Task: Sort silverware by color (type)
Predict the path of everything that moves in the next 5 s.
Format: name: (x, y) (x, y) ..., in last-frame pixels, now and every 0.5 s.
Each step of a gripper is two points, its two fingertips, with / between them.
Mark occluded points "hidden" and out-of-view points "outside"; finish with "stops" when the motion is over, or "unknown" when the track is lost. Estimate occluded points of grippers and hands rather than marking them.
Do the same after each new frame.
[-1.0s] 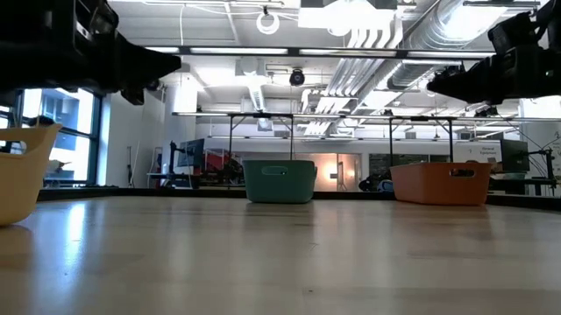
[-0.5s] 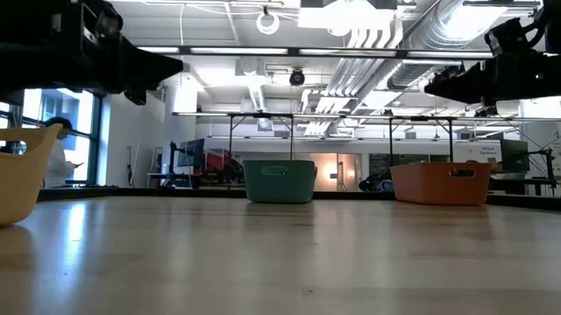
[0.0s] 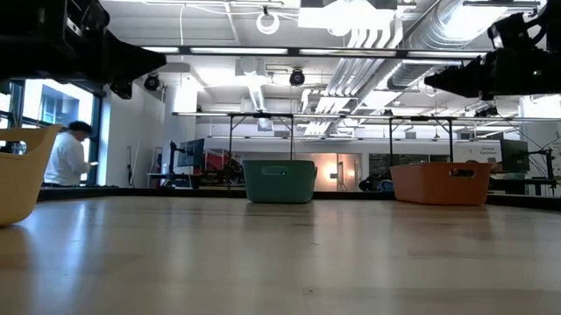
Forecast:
robot's left gripper: (167, 58)/(167, 58) (147, 67)/(147, 67) (148, 77)/(148, 77) stops
robot's right gripper: (425, 82)/(425, 82) (425, 87)/(425, 87) (425, 104)/(425, 104) (425, 105)/(425, 105) (425, 115)/(425, 115) stops

